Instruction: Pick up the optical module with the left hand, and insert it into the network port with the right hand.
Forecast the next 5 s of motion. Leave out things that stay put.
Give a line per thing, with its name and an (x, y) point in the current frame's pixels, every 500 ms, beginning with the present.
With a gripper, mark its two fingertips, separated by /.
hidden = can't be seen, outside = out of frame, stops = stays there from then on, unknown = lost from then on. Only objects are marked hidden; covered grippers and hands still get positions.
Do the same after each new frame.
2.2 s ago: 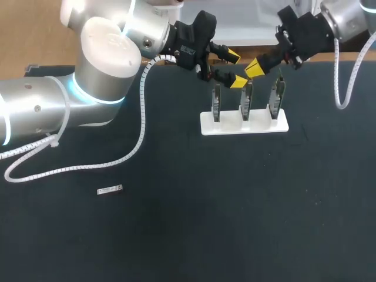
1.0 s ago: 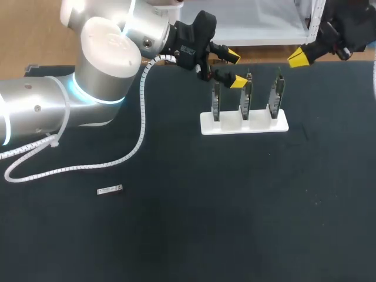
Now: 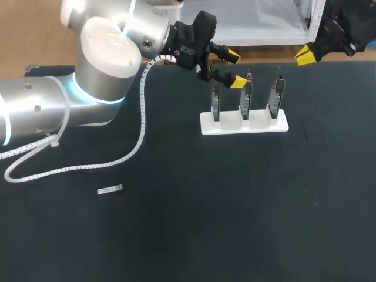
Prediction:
robot's left gripper: (238, 61)/(244, 82) (237, 53)/(242, 77) (205, 29)/(207, 61) (139, 82)/(144, 115) (98, 132)/(101, 168) (97, 155)/(98, 188) (98, 175)/(100, 207) (96, 182)/(100, 213) (100, 177)/(101, 208) (105, 178)/(105, 208) (109, 182)/(108, 212)
robot's right gripper: (297, 61)/(296, 60) (300, 69)/(292, 55) (302, 72)/(290, 53) stops

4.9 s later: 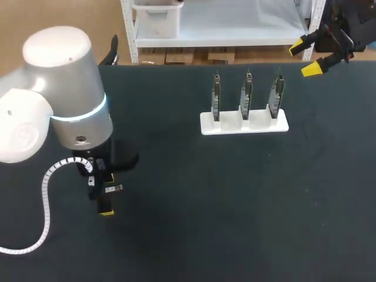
small silver optical module: (110, 190) (110, 190) (112, 190) (114, 191) (123, 177) (160, 100) (201, 19) (234, 20) (254, 21) (269, 27) (282, 34)
robot's left gripper: (109, 182)/(109, 212) (104, 183)/(104, 212) (103, 184)/(104, 214) (104, 193)/(104, 204) (113, 183)/(114, 188) (154, 95)/(155, 99) (194, 23)/(196, 28) (229, 25)/(231, 30) (252, 28)/(253, 32) (267, 34)/(268, 37) (280, 39)/(280, 43)

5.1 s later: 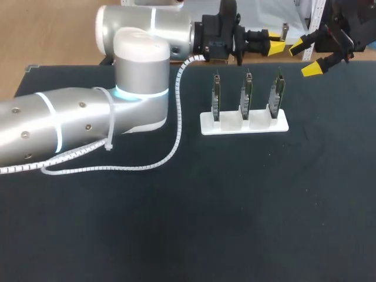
small silver optical module: (284, 35) (286, 41) (285, 49) (284, 49) (285, 50) stops
robot's left gripper: (282, 42)/(283, 45) (285, 48)/(286, 51) (283, 56)/(284, 59) (282, 56)/(284, 59) (283, 57)/(284, 60) (284, 58)/(285, 61) stops
robot's right gripper: (302, 72)/(291, 53) (302, 72)/(291, 53) (302, 72)/(291, 53) (302, 72)/(291, 53) (302, 72)/(291, 53) (302, 72)/(291, 53) (302, 72)/(291, 53) (302, 71)/(291, 52) (305, 53)/(294, 34) (299, 52)/(286, 32) (293, 54)/(281, 34)

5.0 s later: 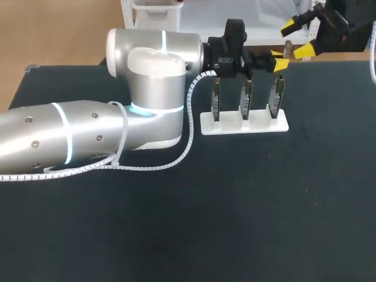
small silver optical module: (287, 52) (287, 52) (285, 52) (285, 52) (285, 52) (285, 53) (284, 54) (283, 54) (283, 56) (284, 60) (283, 64)
robot's left gripper: (284, 60)/(286, 63) (284, 60)/(286, 63) (283, 58)/(287, 65) (277, 50)/(287, 71) (267, 53)/(277, 74) (270, 58)/(279, 77) (271, 60)/(279, 79) (270, 63)/(277, 83) stops
robot's right gripper: (293, 54)/(281, 34) (288, 48)/(283, 39) (285, 46)/(283, 43) (285, 44)/(283, 41) (286, 44)/(284, 41) (286, 45)/(284, 41) (286, 46)/(284, 42) (284, 45)/(282, 42) (285, 47)/(283, 44) (285, 51)/(283, 48) (283, 56)/(281, 53)

